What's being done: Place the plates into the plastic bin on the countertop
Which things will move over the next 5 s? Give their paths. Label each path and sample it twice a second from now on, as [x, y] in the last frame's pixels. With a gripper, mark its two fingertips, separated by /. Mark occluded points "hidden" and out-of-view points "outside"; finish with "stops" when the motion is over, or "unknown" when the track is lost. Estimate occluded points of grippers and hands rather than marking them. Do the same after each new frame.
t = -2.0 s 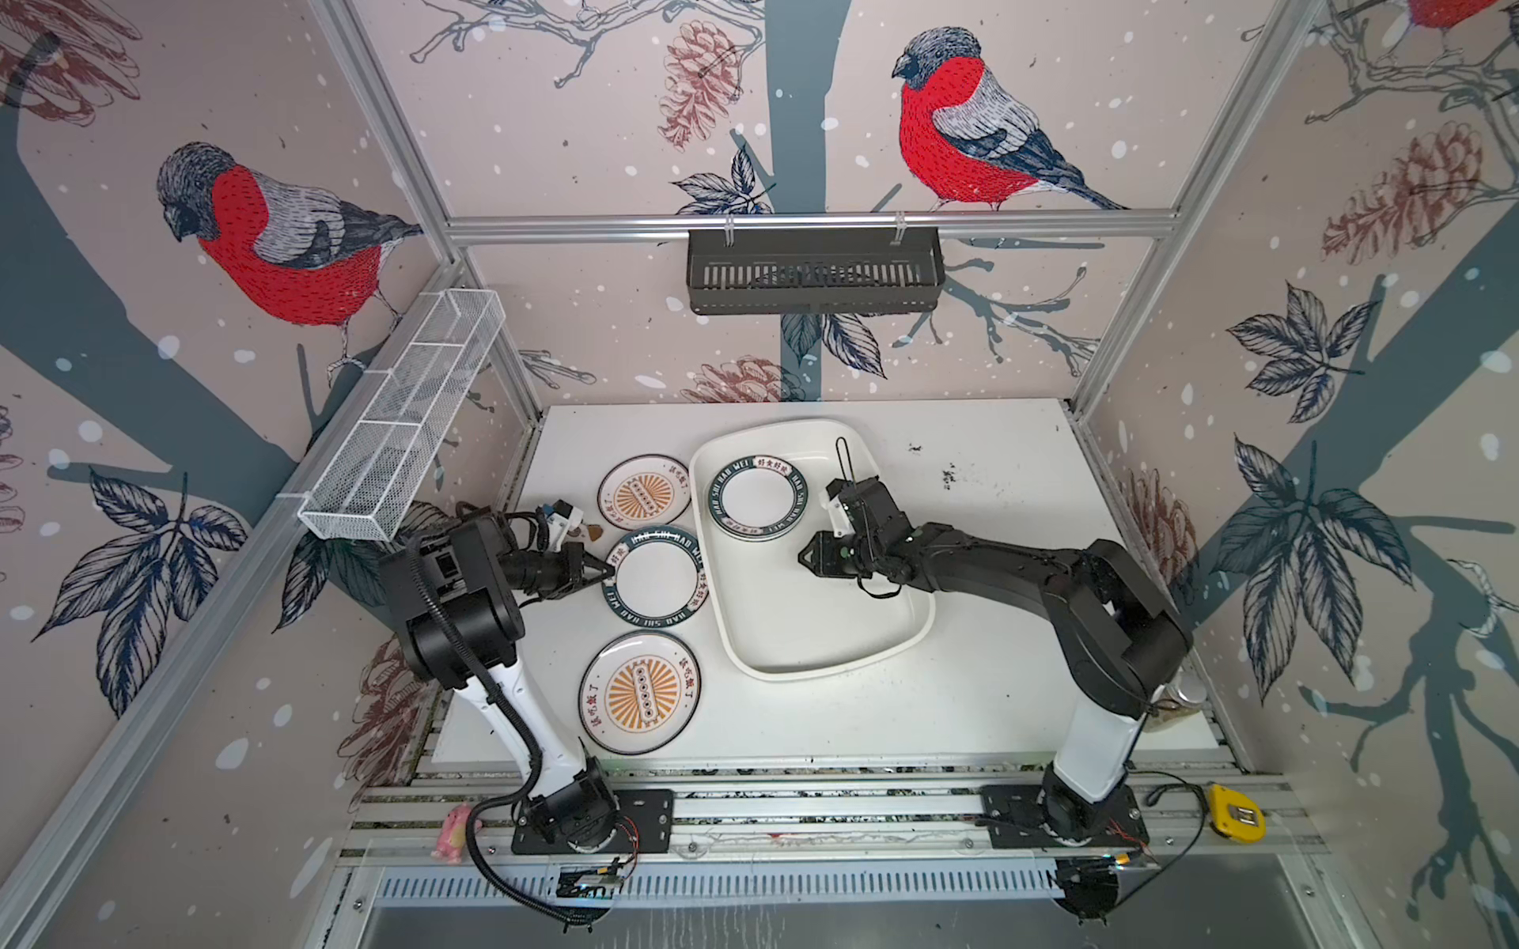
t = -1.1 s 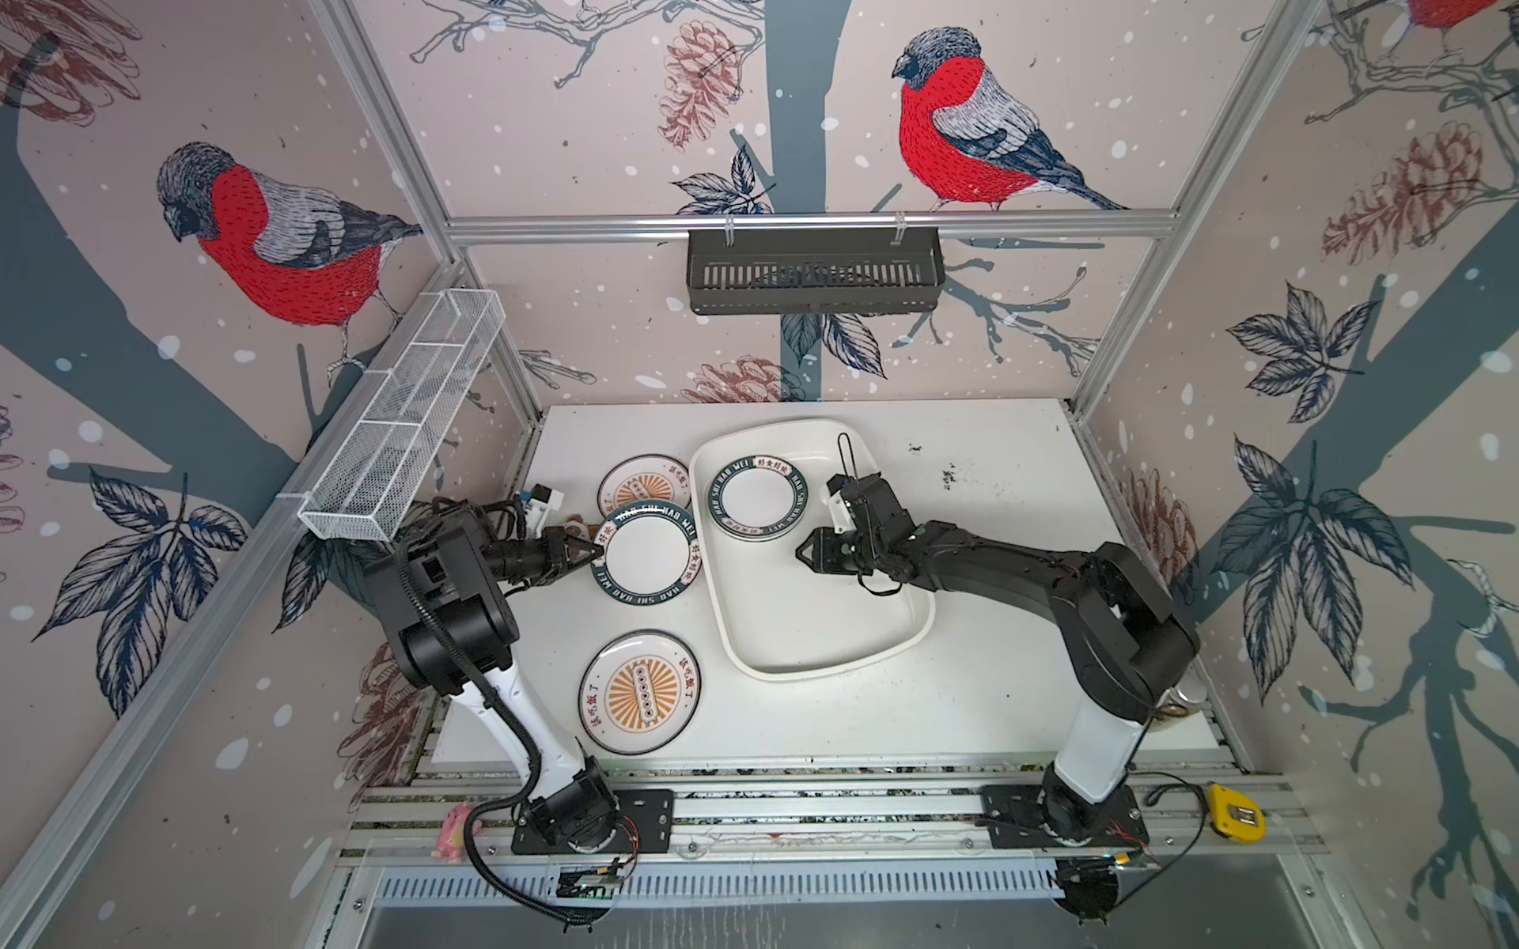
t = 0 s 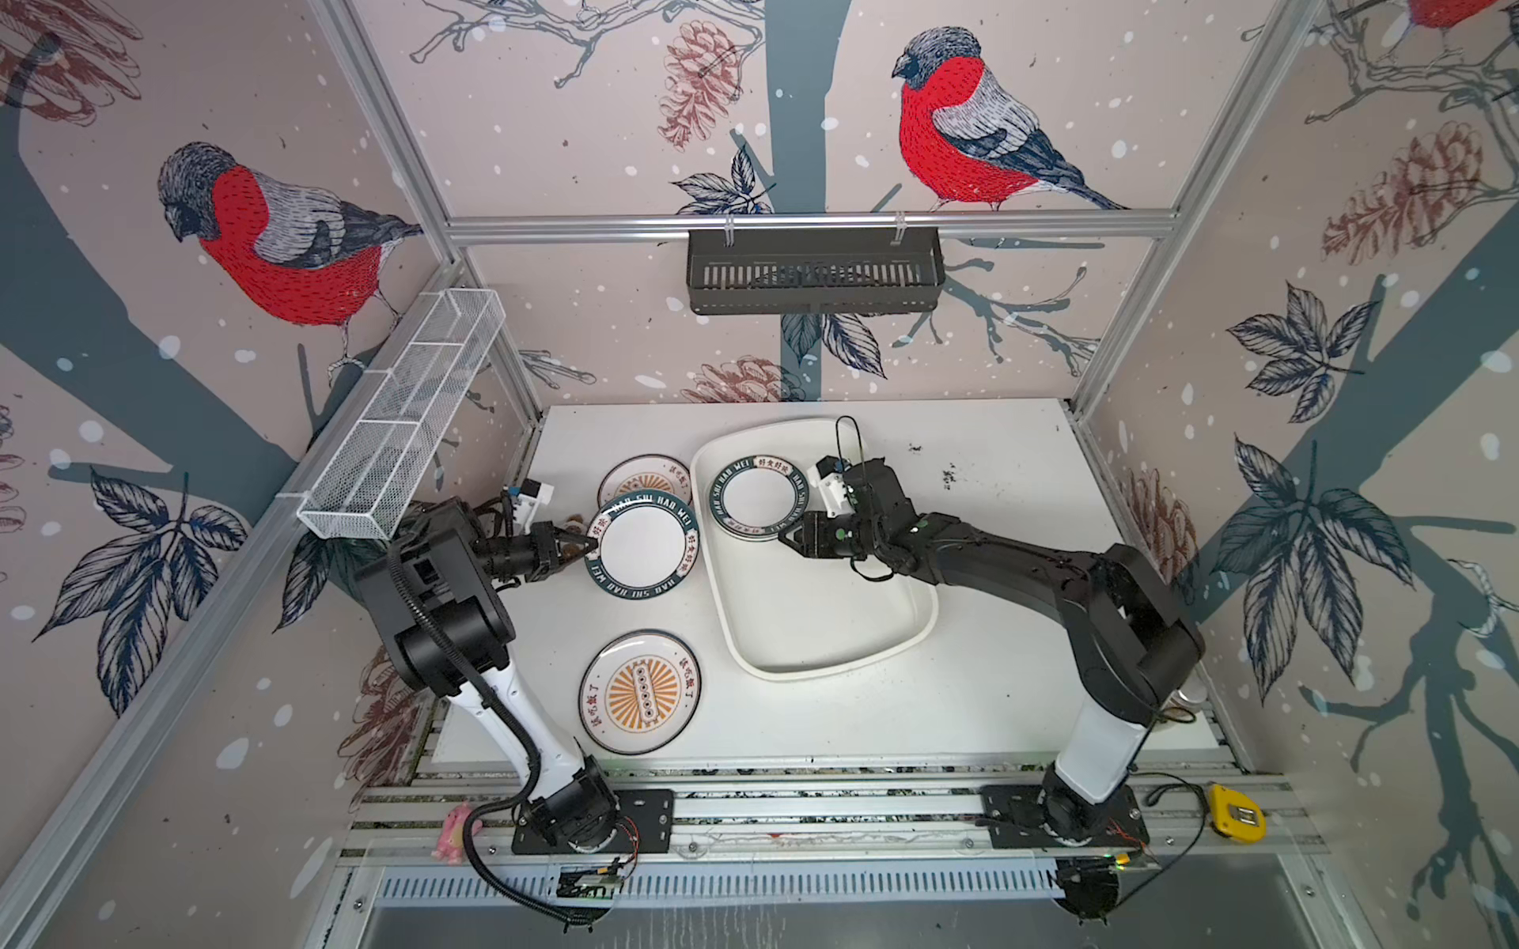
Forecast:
green-rimmed plate: [643, 543] [651, 545] [659, 547] [665, 551] [672, 552] [676, 553] [679, 551] [702, 532] [779, 520] [817, 557] [806, 591]
robot's left gripper: [593, 543]/[594, 542] [604, 542]/[604, 541] [613, 544]/[614, 544] [620, 549]/[621, 549] [626, 549]/[627, 548] stops
robot's right gripper: [778, 535]/[791, 536] [748, 523]/[761, 523] [729, 519]/[742, 519] [728, 524]/[741, 524] [722, 530]/[735, 529] [721, 537]/[729, 536] [721, 537]/[722, 537] [740, 523]/[741, 523] [824, 492]/[825, 493] [856, 548]/[857, 548] [839, 575]/[841, 575]

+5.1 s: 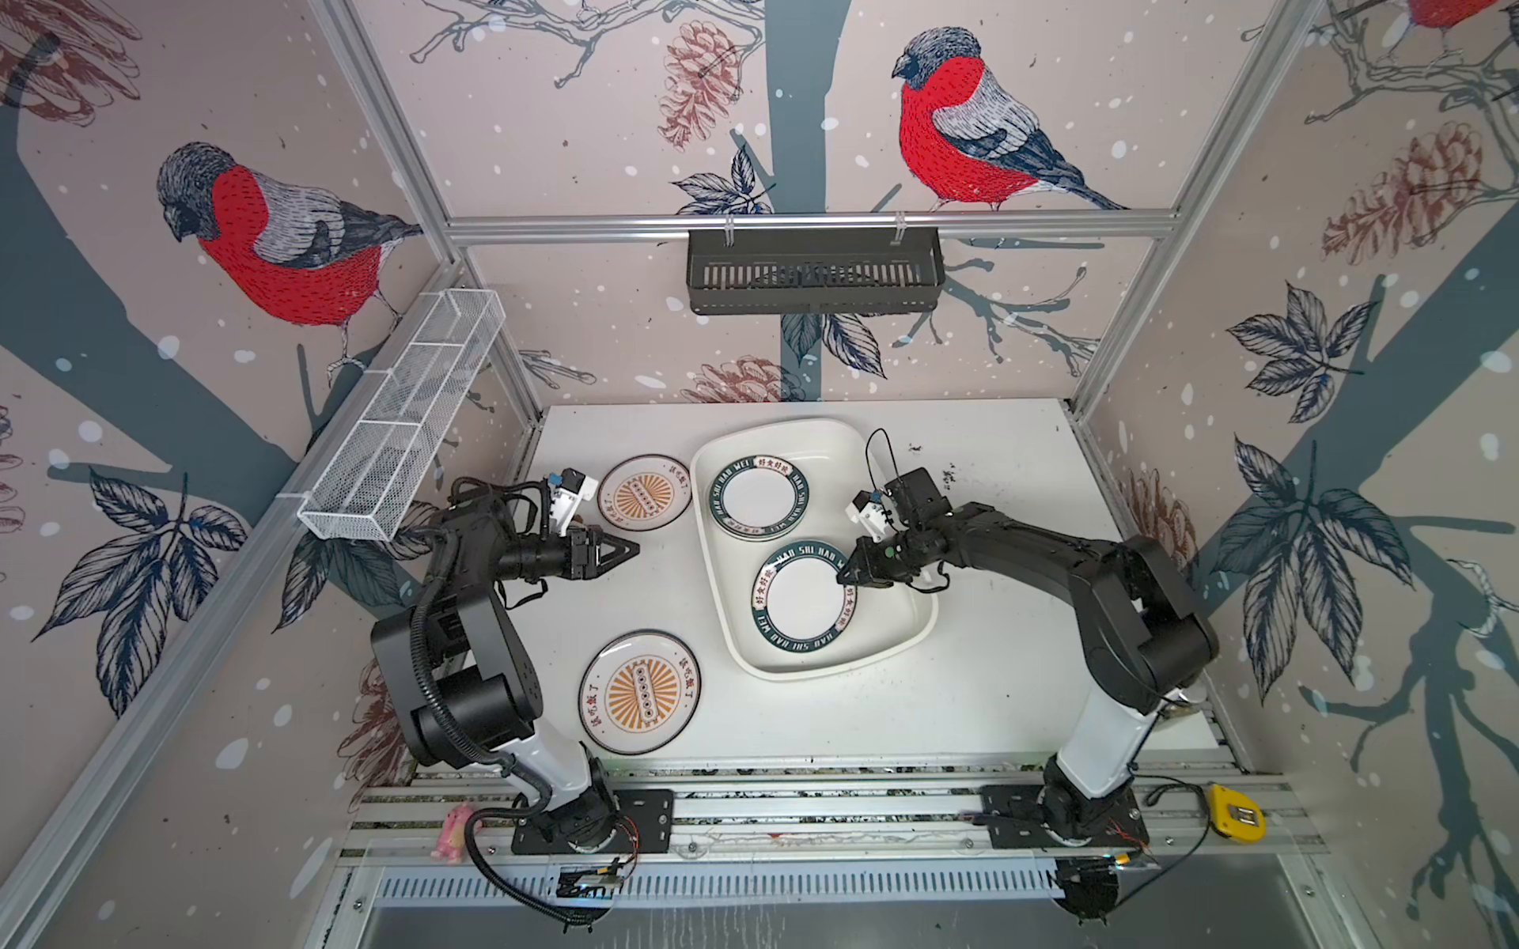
robot's left gripper: [625, 547]/[638, 549] [624, 548]/[638, 551] [623, 554]/[641, 559] [619, 565]/[640, 572] [611, 582]/[634, 593] [606, 606]/[627, 618] [607, 625]/[627, 638] [608, 638]/[625, 650] [608, 639]/[623, 650] [603, 630]/[620, 642] [600, 622]/[618, 635]
robot's right gripper: [837, 577]/[838, 577] [827, 583]/[829, 583] [823, 589]/[827, 589] [822, 587]/[832, 588] [829, 580]/[843, 581] [836, 554]/[849, 554] [848, 564]/[861, 565] [848, 567]/[860, 568] [809, 581]/[820, 576] [712, 710]/[722, 698] [679, 758]/[686, 750]

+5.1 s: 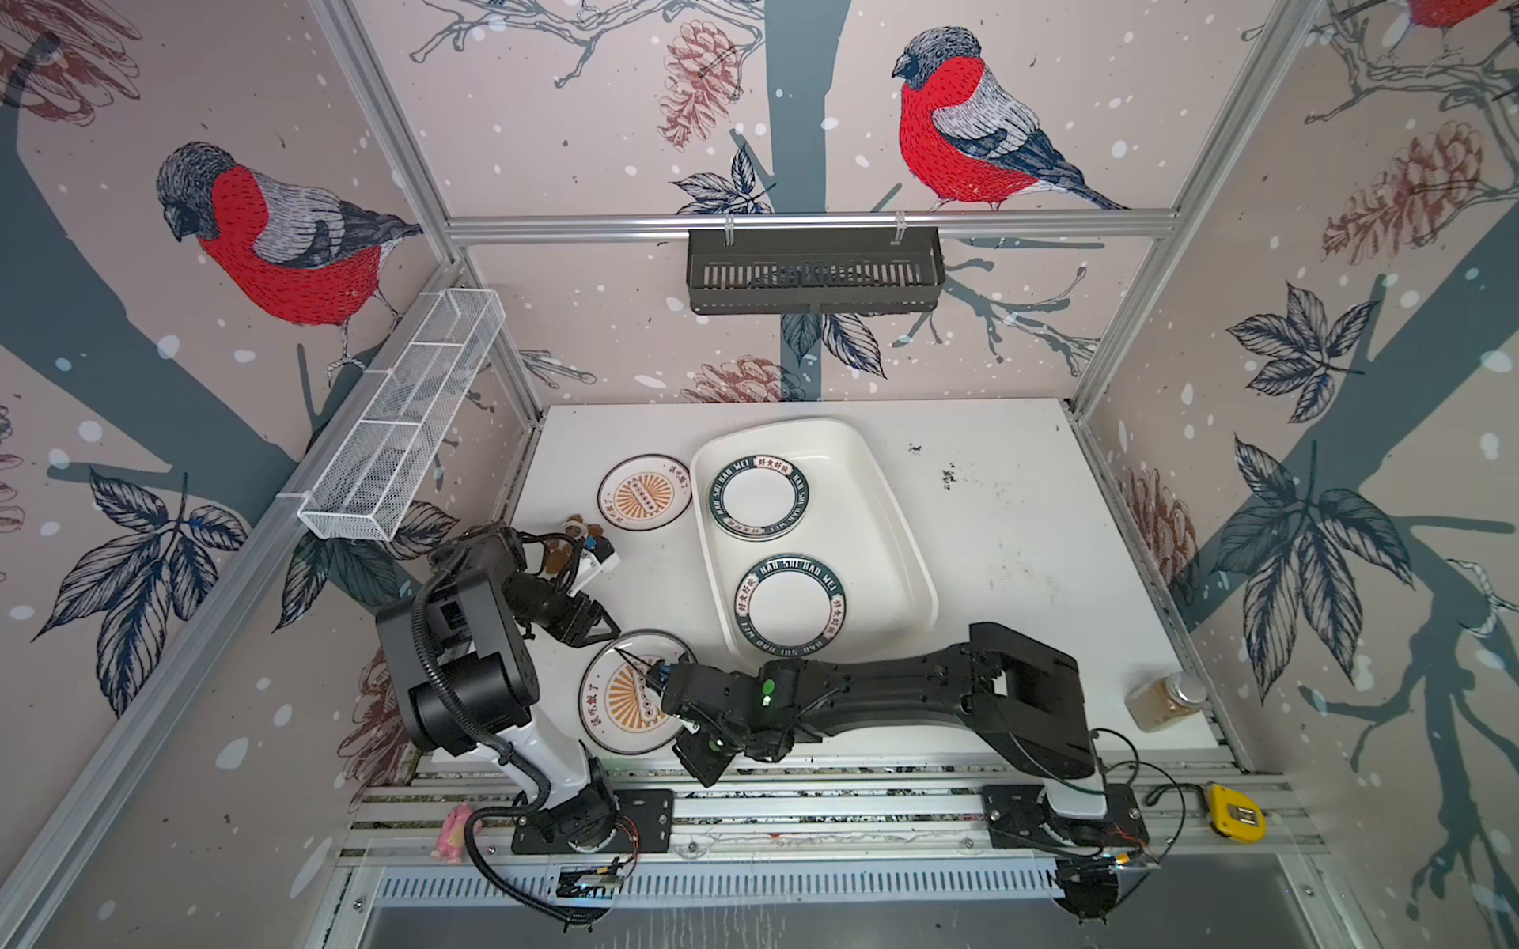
orange sunburst plate: [638, 690] [637, 689] [631, 683] [629, 676] [629, 662] stops
robot's left gripper: [600, 622]/[618, 635] [592, 635]/[611, 647] [592, 650]/[610, 661] [593, 653]/[606, 660] [602, 654]/[610, 659] [603, 653]/[610, 656] [598, 650]/[605, 654] [594, 647]/[600, 650] stops
robot's right gripper: [677, 759]/[683, 752] [680, 747]/[686, 741] [675, 727]/[681, 722] [679, 713]/[685, 708] [677, 698]/[683, 693] [676, 694]/[682, 690] [676, 693]/[683, 689] [676, 693]/[683, 689] [681, 690]/[687, 685] [671, 675]/[685, 665] [682, 632]/[700, 619]

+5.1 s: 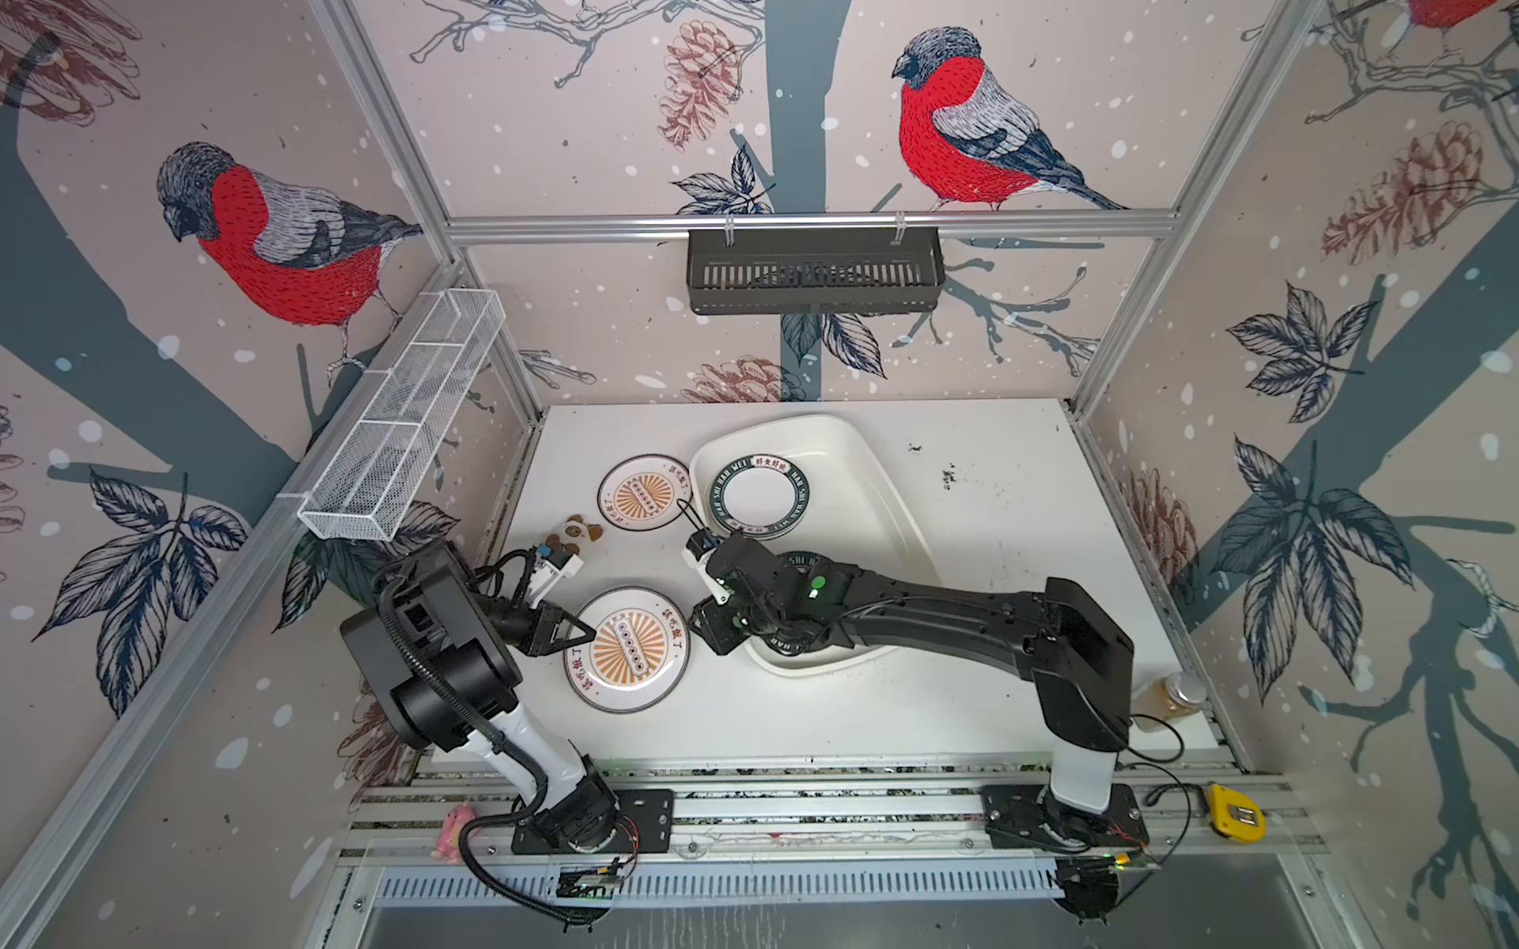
orange sunburst plate: [627, 650] [631, 643] [634, 627] [637, 616] [641, 609] [645, 607] [655, 576] [686, 534] [734, 544] [784, 558] [823, 572]
robot's left gripper: [592, 635]/[594, 636] [596, 631]/[598, 632] [599, 617]/[601, 618] [601, 607]/[602, 608] [606, 601]/[607, 602] [609, 596]/[611, 597] [606, 590]/[616, 596] [610, 594]/[619, 599] [617, 597]/[627, 603] [633, 581]/[645, 589] [651, 534]/[668, 547]
robot's right gripper: [687, 626]/[705, 614] [699, 611]/[715, 600] [689, 588]/[705, 577] [675, 577]/[691, 565] [678, 573]/[683, 570] [681, 574]/[682, 573] [692, 550]/[693, 549] [725, 512]/[726, 511] [797, 491]/[798, 491] [856, 520]/[857, 520] [860, 554]/[861, 554]

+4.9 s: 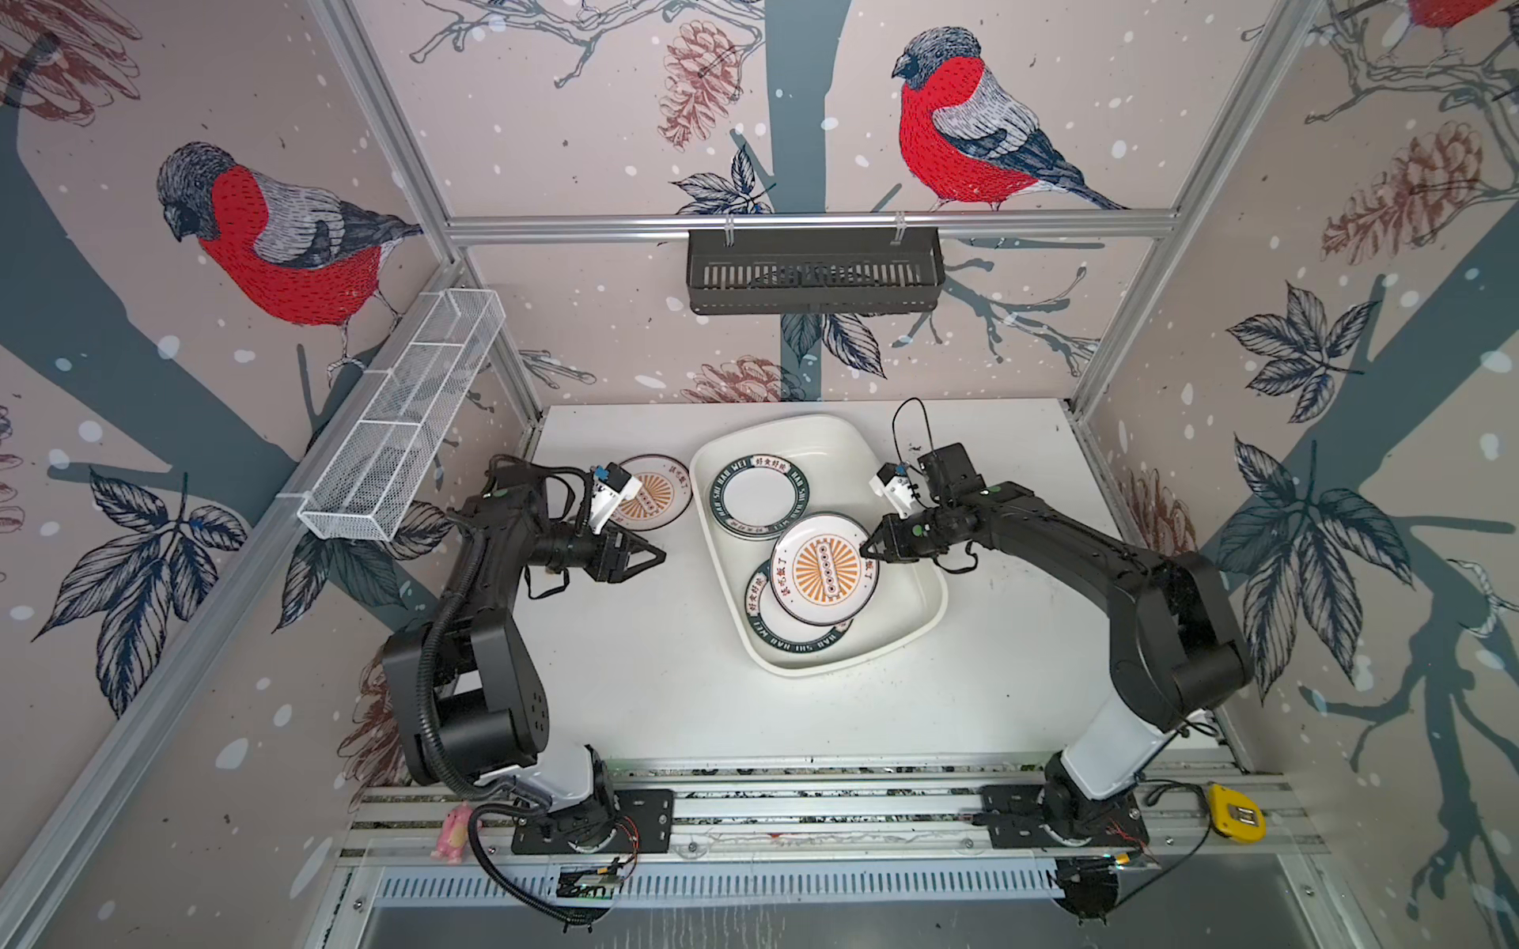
orange sunburst plate: [824, 569] [821, 586] [814, 591] [812, 591] stops
robot's left gripper: [647, 544]/[664, 557] [641, 499]/[665, 510] [641, 498]/[665, 507] [640, 501]/[667, 510] [634, 504]/[666, 513] [635, 508]/[668, 515] [630, 509]/[666, 515] [623, 516]/[658, 507] [613, 496]/[650, 489] [598, 492]/[632, 485] [590, 497]/[618, 490]

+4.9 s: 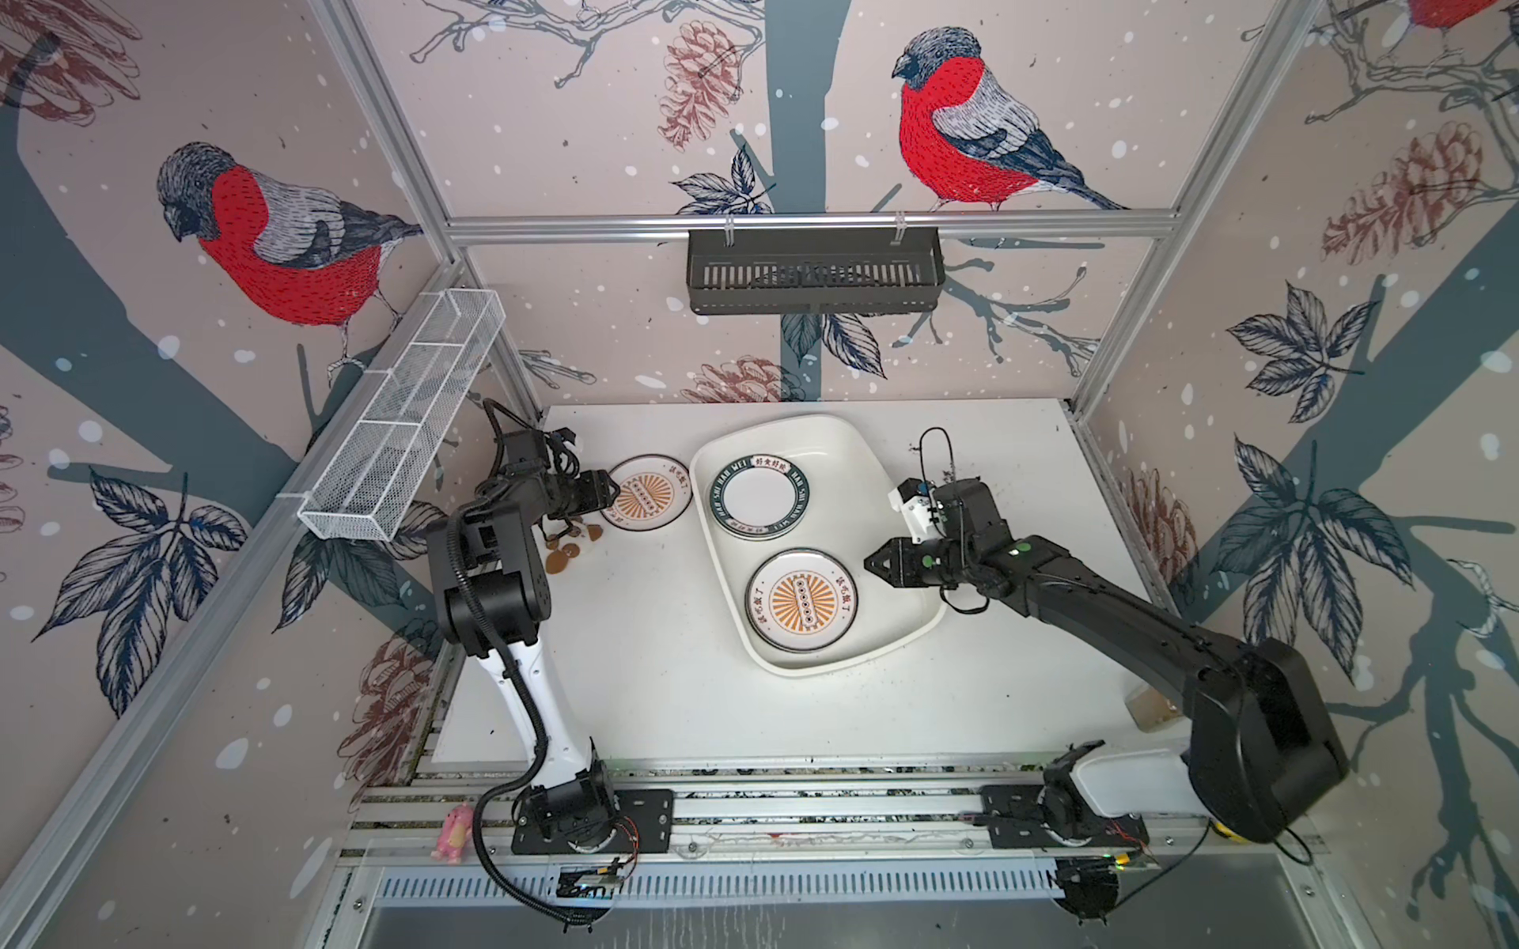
orange sunburst plate: [643, 491] [646, 491] [648, 491] [652, 491] [655, 490] [655, 489] [659, 489] [657, 492] [652, 484] [644, 465] [638, 456]
robot's left gripper: [589, 497]/[619, 489] [598, 502]/[621, 496] [605, 502]/[623, 497] [612, 504]/[624, 500] [614, 508]/[621, 505] [616, 507]/[625, 501] [619, 505]/[622, 502] [619, 503]/[621, 502] [610, 497]/[612, 495] [603, 477]/[604, 475] [598, 471]/[599, 469]

